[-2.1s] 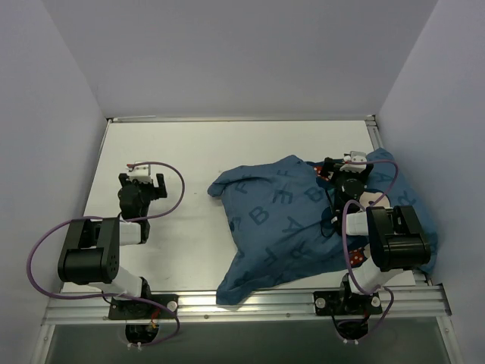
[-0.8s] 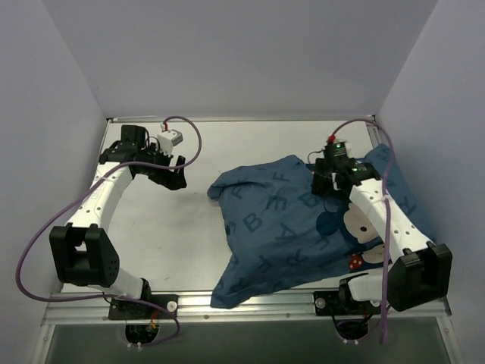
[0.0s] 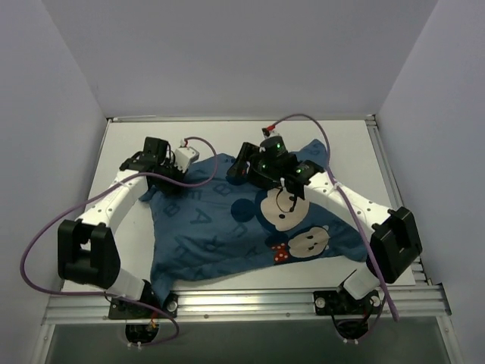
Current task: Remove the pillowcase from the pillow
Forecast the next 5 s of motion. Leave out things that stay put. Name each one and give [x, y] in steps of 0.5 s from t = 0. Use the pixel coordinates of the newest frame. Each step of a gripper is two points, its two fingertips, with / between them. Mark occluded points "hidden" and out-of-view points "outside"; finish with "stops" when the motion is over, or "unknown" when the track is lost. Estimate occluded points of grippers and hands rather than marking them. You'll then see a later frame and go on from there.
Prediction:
blue cartoon pillowcase: [247, 213] [230, 208] [225, 205] [224, 188] [222, 177] [221, 172] [220, 167] [217, 201] [220, 196] [224, 181] [223, 173]
robot's left gripper: [176, 191]/[177, 192] [154, 143]/[173, 154] [118, 202]/[138, 215] [125, 207]/[145, 218] [117, 225]/[137, 237] [132, 223]/[132, 224] [106, 170]/[106, 170] [88, 185]/[88, 185] [131, 164]/[133, 164] [138, 175]/[138, 175] [142, 197]/[143, 198]
robot's right gripper: [229, 172]/[246, 177] [304, 162]/[325, 169] [292, 227]/[302, 231] [295, 177]/[303, 181] [303, 206]/[324, 213] [301, 214]/[302, 215] [320, 154]/[321, 154] [326, 193]/[327, 193] [294, 115]/[308, 123] [299, 154]/[318, 161] [285, 186]/[298, 194]

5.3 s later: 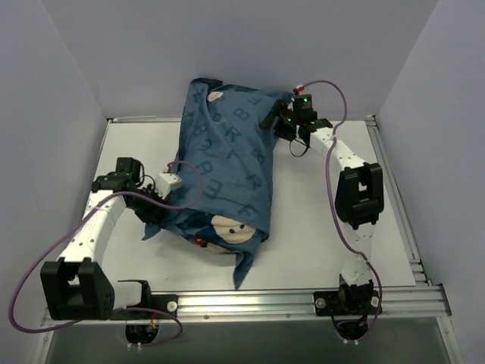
blue cartoon pillowcase: [222, 167] [211, 170] [211, 173] [209, 174] [209, 175] [212, 178] [212, 178] [211, 177] [211, 177] [203, 171] [195, 167]
white pillow: hidden hidden hidden hidden hidden [212, 176] [212, 176] [212, 176] [212, 176] [208, 174] [201, 168]
robot's left gripper: [162, 222]/[163, 222] [199, 227]/[203, 239] [219, 198]/[218, 224] [230, 195]/[236, 216] [226, 185]/[227, 188] [211, 163]/[211, 163] [216, 165]/[216, 165] [210, 163]/[210, 163] [209, 162]/[209, 162] [201, 160]/[201, 160] [182, 158]/[182, 158]
robot's right gripper: [259, 125]/[271, 131] [210, 130]/[222, 133] [268, 130]/[285, 133] [275, 213]/[292, 218] [279, 225]/[279, 225] [314, 182]/[314, 182] [237, 178]/[250, 174] [211, 189]/[225, 184] [215, 208]/[223, 203] [241, 227]/[241, 227] [263, 211]/[263, 211]

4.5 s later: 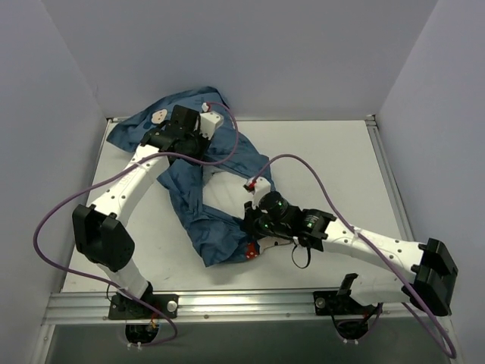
blue cartoon pillowcase: [203, 171] [194, 167] [185, 165] [185, 165] [184, 165] [184, 165] [184, 165] [184, 165] [174, 167] [172, 164] [171, 162]
white pillow: [208, 174] [201, 168] [193, 165] [192, 165] [192, 165] [192, 165] [191, 165] [190, 165] [184, 164] [183, 160] [182, 157]
robot's left gripper: [201, 160]/[201, 160] [182, 158]/[182, 158] [206, 158]/[220, 176] [249, 173]/[256, 188] [238, 175]/[245, 190] [242, 183]/[242, 183] [243, 184]/[243, 184] [235, 182]/[235, 182] [221, 180]/[221, 180] [214, 161]/[214, 161] [232, 152]/[232, 152]
robot's right gripper: [241, 227]/[241, 227] [263, 211]/[263, 211] [259, 209]/[259, 209] [260, 208]/[260, 208] [265, 206]/[265, 206] [261, 187]/[271, 188] [262, 183]/[270, 185] [290, 177]/[290, 177] [291, 185]/[291, 185] [278, 185]/[279, 185] [259, 166]/[272, 165]

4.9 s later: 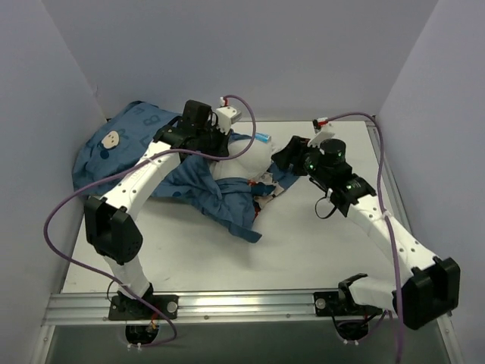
blue cartoon pillowcase: [171, 162] [171, 161] [171, 160] [168, 159] [169, 160] [165, 162] [166, 162] [169, 162] [169, 161] [165, 159] [160, 156]
robot's left gripper: [227, 154]/[228, 155] [233, 150]/[233, 150] [233, 150]/[233, 150] [227, 128]/[227, 128] [222, 118]/[222, 118] [217, 122]/[217, 122] [225, 126]/[225, 126] [225, 126]/[225, 126] [229, 127]/[229, 127] [224, 126]/[239, 133] [210, 145]/[228, 162]
robot's right gripper: [273, 156]/[285, 157] [240, 182]/[252, 181] [241, 174]/[241, 174] [247, 190]/[247, 190] [257, 201]/[257, 201] [259, 189]/[273, 187] [238, 177]/[258, 177] [237, 173]/[255, 177] [232, 172]/[248, 177] [235, 173]/[236, 174] [229, 165]/[230, 166]

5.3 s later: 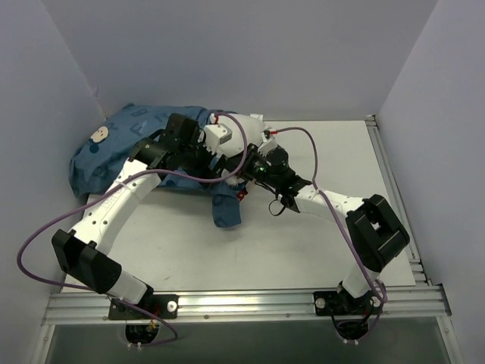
blue cartoon pillowcase: [157, 153] [155, 155] [168, 167] [167, 175] [164, 176] [161, 179] [146, 190] [134, 203] [143, 209] [158, 206] [174, 187]
white pillow: [174, 149] [178, 151] [206, 169] [213, 184] [214, 195] [212, 199] [203, 198] [195, 198] [202, 197] [211, 188] [231, 176]
robot's left gripper: [201, 165]/[219, 182] [197, 182]/[197, 182] [147, 175]/[147, 175] [139, 188]/[149, 193] [195, 153]/[207, 170] [238, 153]/[246, 162] [222, 134]/[222, 134] [152, 148]/[154, 148] [158, 119]/[179, 130] [128, 209]/[151, 221] [162, 178]/[169, 184]
robot's right gripper: [220, 162]/[221, 163] [223, 164]/[224, 165] [253, 190]/[254, 191] [260, 217]/[261, 217] [255, 242]/[256, 241] [253, 245]/[255, 245] [255, 244]/[257, 244] [254, 237]/[256, 236] [266, 222]/[268, 222] [269, 208]/[271, 208] [288, 201]/[290, 202]

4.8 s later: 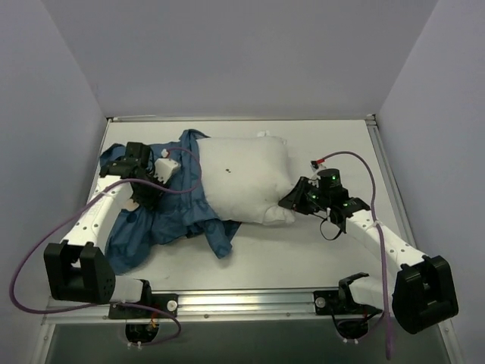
blue cartoon pillowcase: [164, 199] [190, 167] [197, 159] [204, 162] [214, 163] [218, 162] [218, 162] [209, 163] [203, 165] [206, 169] [209, 164]
white pillow: [221, 183] [246, 166] [252, 162] [262, 161] [274, 160] [278, 159] [278, 159] [272, 161] [268, 165] [271, 170] [273, 174]
robot's left gripper: [148, 205]/[156, 210] [163, 165]/[181, 181] [133, 199]/[153, 211] [141, 196]/[141, 196] [73, 177]/[73, 177] [136, 188]/[155, 196] [164, 195]/[165, 195] [122, 179]/[122, 179] [107, 168]/[107, 168] [122, 173]/[122, 173] [125, 169]/[125, 169]
robot's right gripper: [280, 203]/[281, 204] [294, 198]/[295, 199] [299, 193]/[300, 194] [304, 192]/[305, 193] [332, 188]/[333, 189] [332, 187]/[333, 189] [332, 187]/[333, 189] [331, 188]/[332, 189] [328, 190]/[330, 192] [337, 138]/[358, 147] [270, 158]/[270, 158]

